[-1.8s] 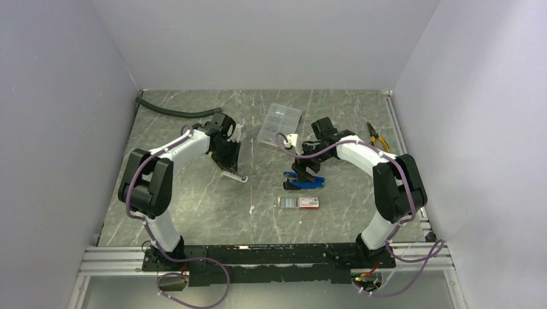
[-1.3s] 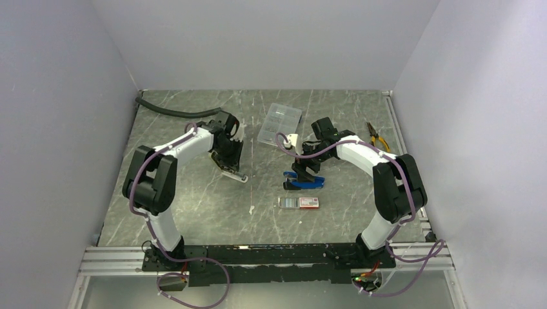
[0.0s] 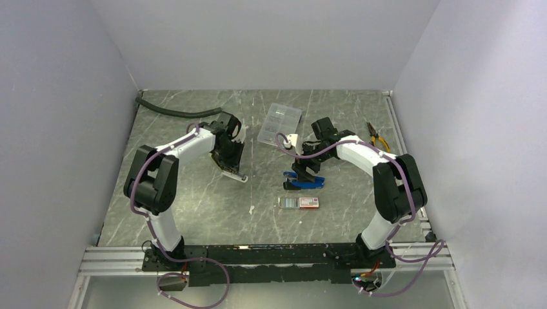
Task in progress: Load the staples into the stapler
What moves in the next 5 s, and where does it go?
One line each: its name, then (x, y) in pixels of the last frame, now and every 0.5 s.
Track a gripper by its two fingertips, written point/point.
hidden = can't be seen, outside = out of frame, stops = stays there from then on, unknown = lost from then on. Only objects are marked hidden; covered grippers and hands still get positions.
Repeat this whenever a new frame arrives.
robot's left gripper: (237, 171)/(239, 171) (237, 171)/(238, 172) (237, 172)/(238, 172) (237, 172)/(239, 172) (238, 171)/(240, 172) (239, 172)/(239, 172) (240, 171)/(240, 171) (228, 157)/(230, 158) (195, 147)/(208, 151) (204, 151)/(217, 155) (206, 154)/(219, 158)
robot's right gripper: (298, 181)/(301, 165) (298, 182)/(301, 165) (298, 182)/(301, 165) (298, 182)/(301, 165) (298, 182)/(301, 165) (298, 182)/(301, 166) (299, 183)/(301, 166) (280, 171)/(284, 153) (248, 171)/(254, 155) (240, 168)/(244, 155) (236, 169)/(240, 159)

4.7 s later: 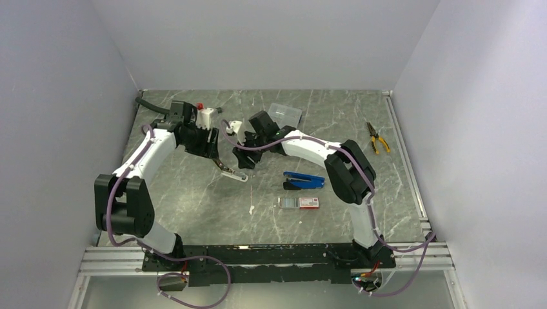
robot's right gripper: (239, 168)/(243, 157) (235, 171)/(239, 161) (236, 172)/(239, 164) (237, 173)/(240, 165) (236, 171)/(238, 167) (236, 170)/(237, 168) (237, 170)/(238, 168) (236, 168)/(236, 166) (236, 168)/(237, 164) (236, 169)/(237, 165) (237, 173)/(239, 169)

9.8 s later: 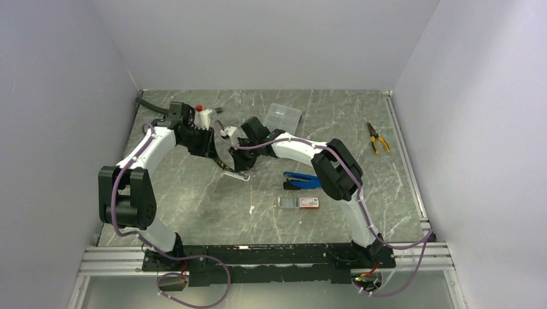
white hinged stapler: (231, 170) (231, 170) (231, 170) (231, 170) (231, 170) (231, 170) (231, 170) (231, 170) (233, 171) (239, 177) (243, 181)
robot's left gripper: (214, 157)/(218, 157) (214, 157)/(218, 157) (214, 157)/(218, 157) (214, 157)/(218, 157) (214, 157)/(218, 157) (214, 157)/(218, 157) (214, 156)/(219, 157) (214, 156)/(219, 157) (216, 157)/(220, 158) (221, 160)/(226, 162) (228, 161)/(233, 165)
robot's right gripper: (235, 171)/(235, 170) (236, 170)/(236, 169) (237, 171)/(238, 170) (239, 171)/(240, 169) (235, 165)/(237, 162) (237, 169)/(239, 166) (238, 173)/(239, 169) (237, 172)/(238, 169) (240, 167)/(243, 161) (251, 174)/(253, 169) (255, 178)/(258, 172)

